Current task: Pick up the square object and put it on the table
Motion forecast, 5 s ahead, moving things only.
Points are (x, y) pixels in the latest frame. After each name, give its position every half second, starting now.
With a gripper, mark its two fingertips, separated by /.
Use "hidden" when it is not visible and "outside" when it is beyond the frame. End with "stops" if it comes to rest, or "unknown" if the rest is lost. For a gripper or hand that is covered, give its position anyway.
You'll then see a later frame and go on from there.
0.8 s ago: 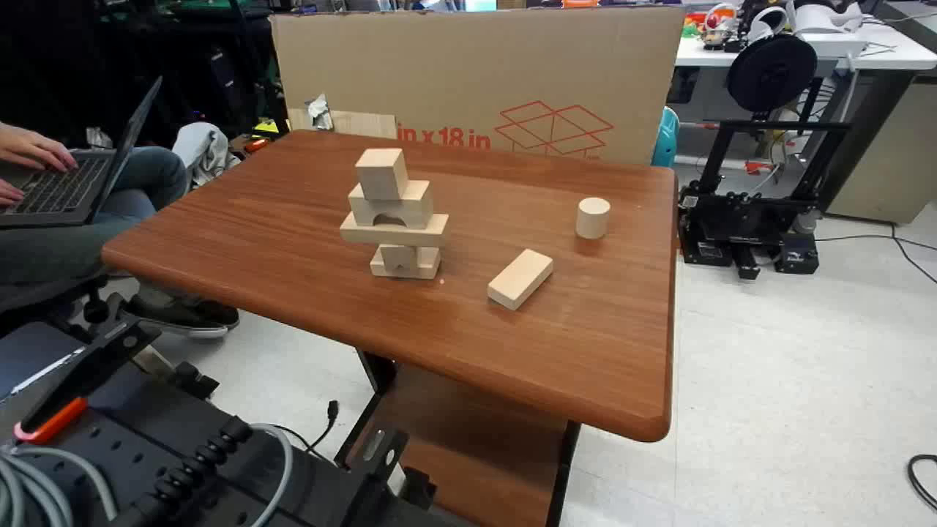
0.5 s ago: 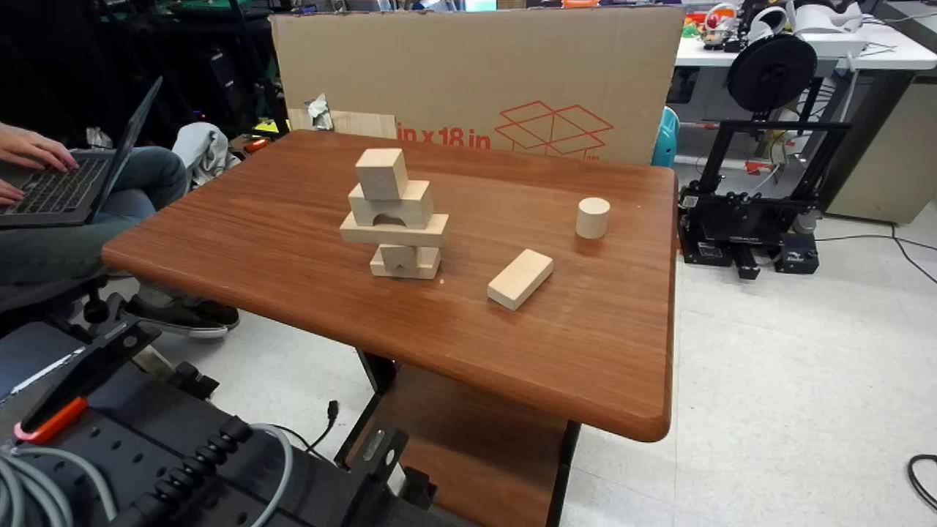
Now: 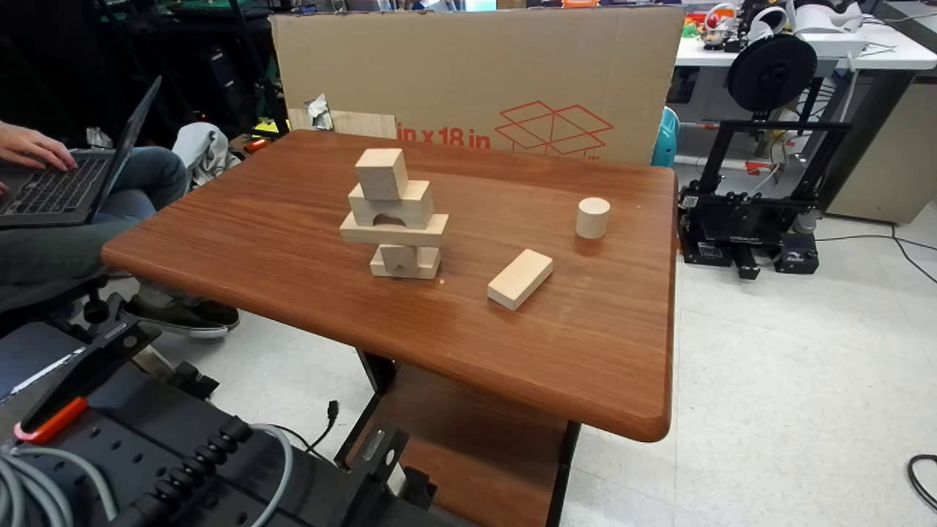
wooden cube: (382, 174) (382, 174) (382, 174) (382, 174) (382, 174) (382, 174) (382, 174) (382, 174) (393, 175) (396, 170) (413, 109)
gripper: outside outside outside outside outside/(209, 6) (382, 76)/(277, 80) (416, 117)/(309, 116) (431, 148)/(329, 144) (429, 178)/(372, 175) (426, 181)/(392, 179) (414, 110)/(381, 112)

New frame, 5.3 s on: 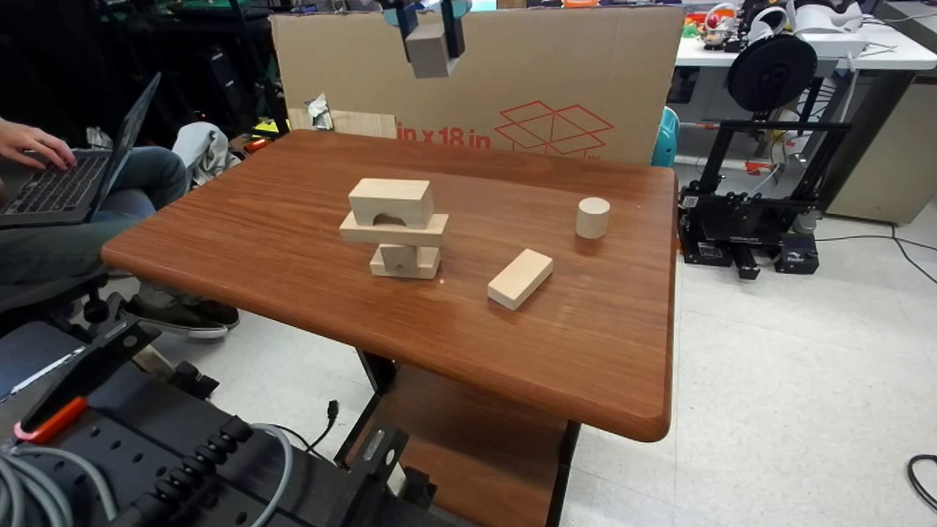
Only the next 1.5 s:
wooden cube: (430, 51) (492, 96) (504, 160) (498, 190)
gripper: (456, 56)/(421, 61) (521, 101)/(489, 103) (513, 179)/(486, 178) (523, 196)/(483, 195)

